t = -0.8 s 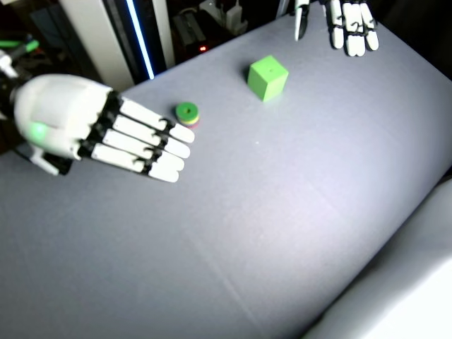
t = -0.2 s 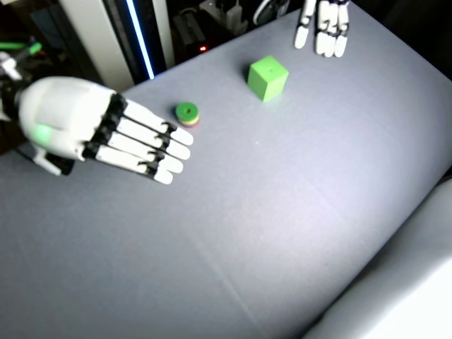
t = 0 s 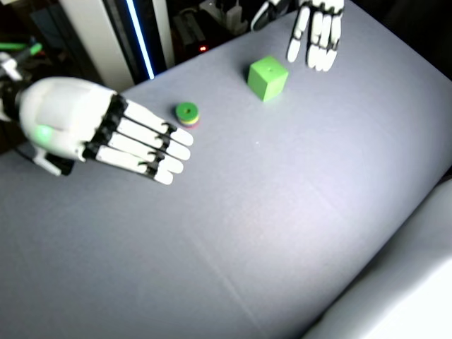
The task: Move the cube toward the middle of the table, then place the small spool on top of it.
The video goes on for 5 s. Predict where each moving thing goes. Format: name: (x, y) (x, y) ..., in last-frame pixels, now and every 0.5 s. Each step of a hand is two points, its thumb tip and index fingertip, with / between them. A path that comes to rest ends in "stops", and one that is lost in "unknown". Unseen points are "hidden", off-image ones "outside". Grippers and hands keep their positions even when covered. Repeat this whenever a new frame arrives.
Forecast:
green cube: (268, 78) (270, 80) (277, 83) (283, 103) (275, 128) (278, 132) stops
left robot hand: (143, 124)/(191, 141) (143, 124)/(191, 142) (143, 124)/(191, 142) (143, 125)/(191, 144) (144, 128)/(183, 141) (150, 124)/(177, 131) (163, 113)/(192, 117) (177, 102)/(206, 104) (179, 105)/(203, 108) (181, 108)/(200, 113) (187, 109)/(202, 115)
right robot hand: (254, 29)/(291, 61) (263, 48)/(287, 79) (274, 65)/(288, 96) (283, 83)/(295, 115) (277, 107)/(285, 141) (281, 104)/(291, 134) (287, 83)/(308, 105) (293, 61)/(325, 76) (299, 53)/(337, 61) (305, 45)/(350, 47) (309, 40)/(357, 39)

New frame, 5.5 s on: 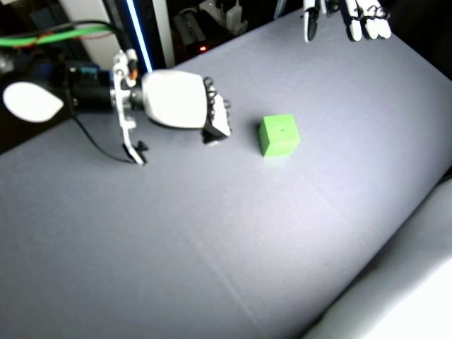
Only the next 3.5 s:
left robot hand: (198, 109)/(214, 115) (229, 112)/(245, 117) (261, 114)/(276, 119) (282, 116)/(298, 121) (283, 116)/(299, 122) (280, 112)/(306, 116) (238, 91)/(292, 89) (173, 60)/(262, 49)
right robot hand: (309, 41)/(356, 40) (307, 43)/(353, 43) (305, 45)/(349, 47) (304, 47)/(347, 49) (304, 47)/(347, 49) (304, 47)/(347, 49) (305, 39)/(341, 38) (307, 28)/(331, 19)

